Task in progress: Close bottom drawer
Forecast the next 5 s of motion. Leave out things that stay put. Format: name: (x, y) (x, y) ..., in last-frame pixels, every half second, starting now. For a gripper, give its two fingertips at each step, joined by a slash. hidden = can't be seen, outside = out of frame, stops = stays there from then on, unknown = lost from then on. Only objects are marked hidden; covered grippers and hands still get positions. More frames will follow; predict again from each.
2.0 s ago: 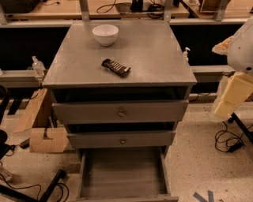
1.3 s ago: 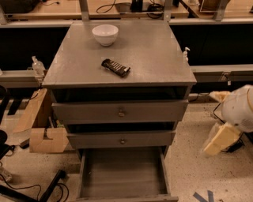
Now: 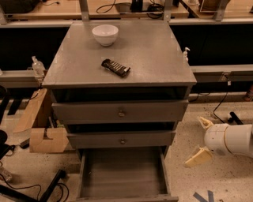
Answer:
robot gripper: (198, 118)/(185, 165) (192, 129)/(180, 175) (186, 141)/(176, 185) (183, 149)/(174, 191) (181, 158)/(172, 198) (177, 171)/(169, 200) outside outside outside outside outside

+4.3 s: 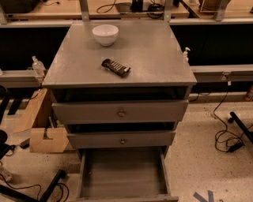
grey wooden drawer with knob: (124, 176) (124, 176) (124, 175) (124, 173) (124, 170) (124, 169) (123, 167) (124, 164) (123, 162) stops
robot gripper: outside outside (154, 200)/(154, 200) (153, 196)/(154, 199) (153, 193)/(153, 195) (152, 189)/(152, 192) (151, 186)/(152, 189) (150, 179)/(150, 182) (149, 178)/(149, 180) (148, 176)/(148, 178) (146, 175)/(146, 177)

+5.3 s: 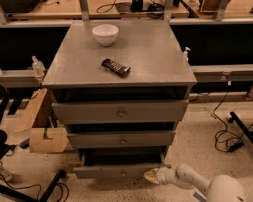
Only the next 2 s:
grey wooden drawer with knob: (123, 161) (123, 159) (123, 158) (123, 156) (123, 154)
robot gripper: (144, 174)/(144, 176) (144, 172)/(144, 174) (144, 167)/(144, 170) (144, 166)/(145, 168) (145, 162)/(145, 164)

